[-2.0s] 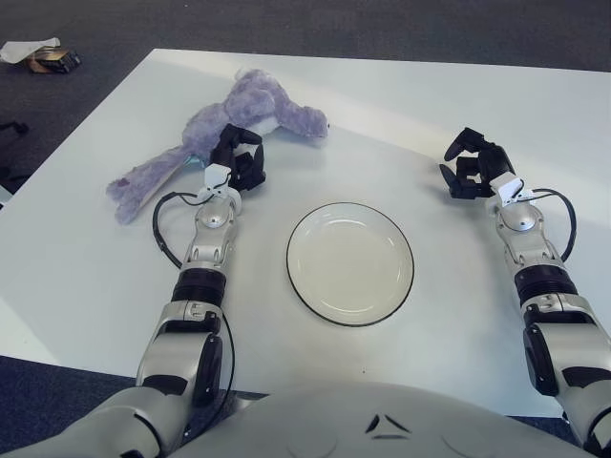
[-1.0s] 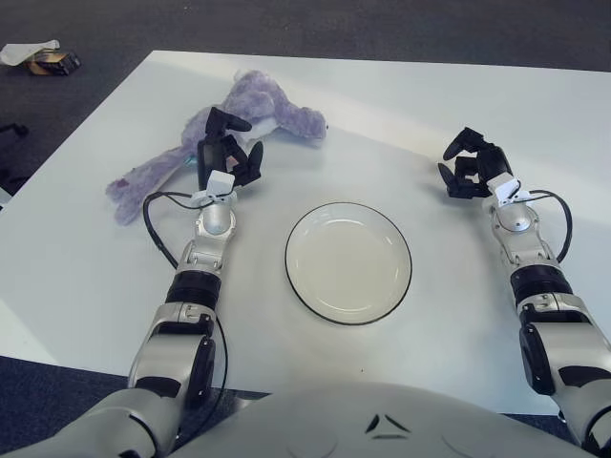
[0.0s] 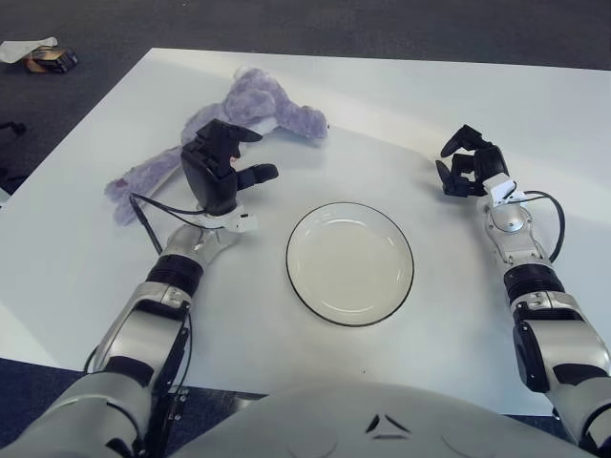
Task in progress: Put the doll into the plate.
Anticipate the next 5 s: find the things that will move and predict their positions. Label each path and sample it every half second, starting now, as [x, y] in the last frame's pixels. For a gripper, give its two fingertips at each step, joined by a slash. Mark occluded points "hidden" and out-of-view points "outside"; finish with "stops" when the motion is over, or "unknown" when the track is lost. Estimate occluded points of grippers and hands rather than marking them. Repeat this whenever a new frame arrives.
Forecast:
purple plush rabbit doll: [232, 128] [232, 128] [232, 128] [232, 128] [232, 128] [238, 126] [246, 123] [252, 120] [257, 117] stops
left gripper: [276, 171]/[261, 137] [255, 176]/[241, 145] [244, 177]/[226, 128] [235, 177]/[214, 105] [235, 175]/[210, 93] [249, 171]/[222, 91] [265, 167]/[237, 91] [271, 160]/[245, 90] [276, 152]/[254, 90] [260, 150]/[244, 91] [252, 149]/[242, 88]

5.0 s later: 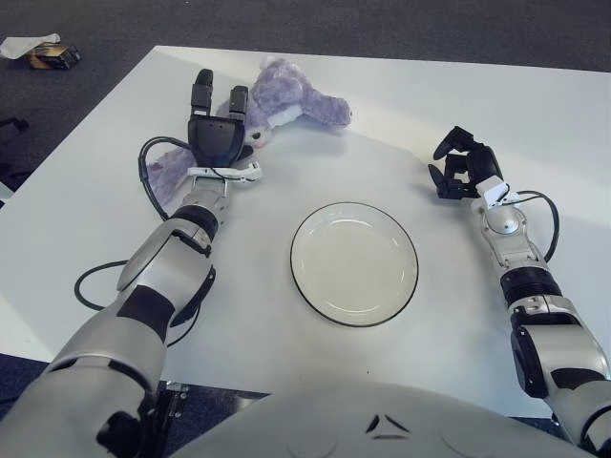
purple plush rabbit doll: [258, 116] [258, 116] [261, 118] [263, 118] [262, 117] [262, 118] [263, 118] [264, 118] [267, 119] [277, 119] [302, 126]
left gripper: [252, 149]/[242, 88] [250, 153]/[242, 96] [257, 154]/[248, 97] [264, 154]/[253, 97] [269, 151]/[252, 98] [267, 147]/[253, 102] [265, 144]/[254, 104] [265, 141]/[256, 105] [268, 137]/[260, 105] [273, 129]/[268, 103] [285, 129]/[285, 109]

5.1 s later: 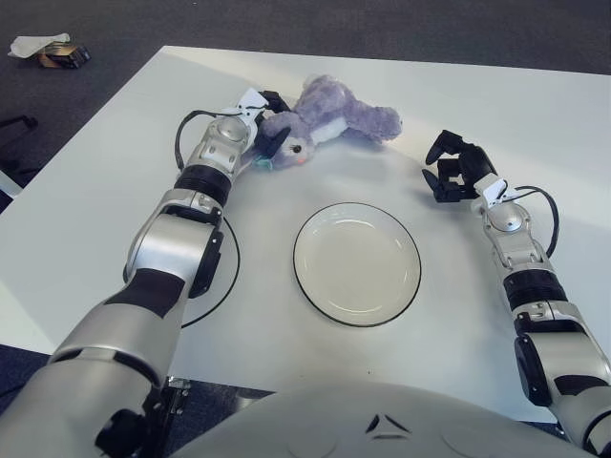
purple plush rabbit doll: [307, 128] [332, 130] [359, 152] [362, 159] stops
left gripper: [287, 130]/[289, 111] [291, 117]/[285, 114] [312, 162]/[322, 133] [318, 169]/[327, 140] [320, 165]/[330, 137] [317, 164]/[329, 138] [318, 143]/[320, 121] [317, 121]/[307, 94] [316, 118]/[303, 82] [324, 130]/[313, 91] [332, 142]/[323, 100]
right gripper: [424, 170]/[428, 163] [425, 171]/[428, 164] [426, 172]/[429, 164] [431, 174]/[440, 163] [425, 176]/[439, 157] [423, 175]/[437, 158] [423, 175]/[436, 157] [424, 174]/[436, 157] [426, 175]/[438, 158] [430, 178]/[441, 158] [433, 181]/[445, 158]

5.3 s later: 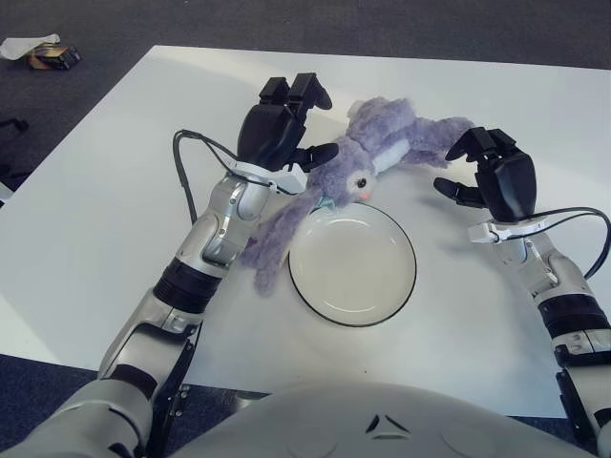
purple plush rabbit doll: [360, 161] [356, 156] [351, 152] [347, 145] [345, 140] [344, 136] [344, 135] [344, 135] [344, 135] [342, 140] [339, 144]
left gripper: [337, 149]/[329, 106] [338, 153]/[334, 111] [338, 157]/[338, 117] [342, 157]/[339, 120] [339, 156]/[336, 120] [334, 157]/[333, 119] [331, 157]/[332, 118] [332, 158]/[333, 119] [333, 158]/[333, 122] [336, 156]/[334, 131] [339, 155]/[334, 139]
right gripper: [435, 182]/[447, 158] [428, 175]/[439, 138] [421, 168]/[431, 118] [415, 166]/[425, 99] [415, 167]/[425, 87] [417, 166]/[427, 76] [418, 163]/[426, 70] [414, 159]/[417, 71] [404, 157]/[397, 76] [394, 153]/[382, 76] [385, 150]/[367, 75]

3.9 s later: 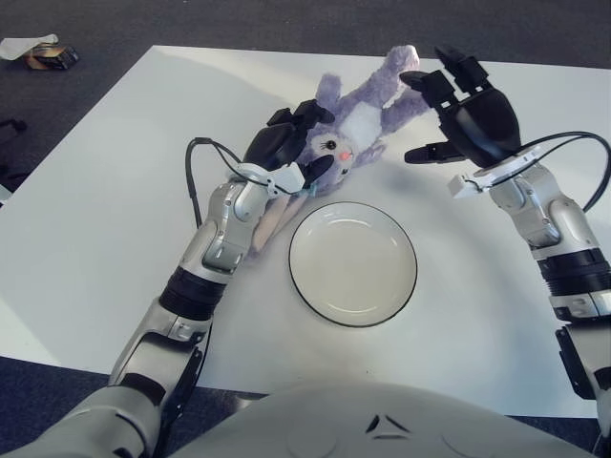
purple plush rabbit doll: [345, 135] [342, 139] [340, 143] [337, 148] [334, 150] [331, 153] stops
white plate with dark rim: [353, 264] [354, 265] [355, 266] [356, 267] [363, 272] [366, 274] stops
left gripper: [332, 158]/[333, 120] [335, 157]/[334, 129] [339, 155]/[334, 137] [342, 154]/[334, 146] [340, 151]/[330, 149] [337, 150]/[327, 151] [335, 151]/[325, 153] [333, 152]/[324, 155] [331, 152]/[322, 157] stops
right gripper: [406, 157]/[400, 76] [396, 154]/[385, 76] [387, 150]/[370, 75] [377, 147]/[355, 74] [368, 146]/[341, 76] [361, 146]/[333, 75] [363, 141]/[340, 64] [367, 135]/[349, 52] [368, 140]/[346, 57] [373, 153]/[339, 79] [381, 163]/[336, 97]

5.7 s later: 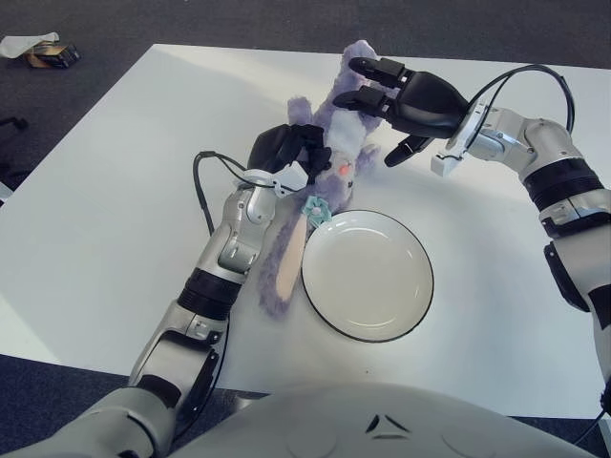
purple plush rabbit doll: [329, 156] [331, 156] [332, 157] [333, 157] [334, 157] [336, 157] [339, 156] [343, 157] [344, 157] stops
left gripper: [329, 150]/[319, 158] [327, 152]/[316, 171] [325, 155]/[314, 182] [325, 156]/[313, 183] [324, 157]/[312, 185] [324, 158]/[313, 187] [325, 160]/[314, 188] [326, 161]/[314, 190] [325, 160]/[314, 189] [320, 163]/[311, 185] [312, 169]/[307, 180]
right gripper: [386, 163]/[333, 101] [379, 160]/[325, 97] [374, 158]/[319, 94] [371, 161]/[321, 98] [369, 164]/[322, 102] [368, 162]/[328, 105] [368, 158]/[336, 108] [370, 154]/[340, 111] [374, 152]/[344, 112] [382, 149]/[355, 110] [388, 143]/[365, 109]

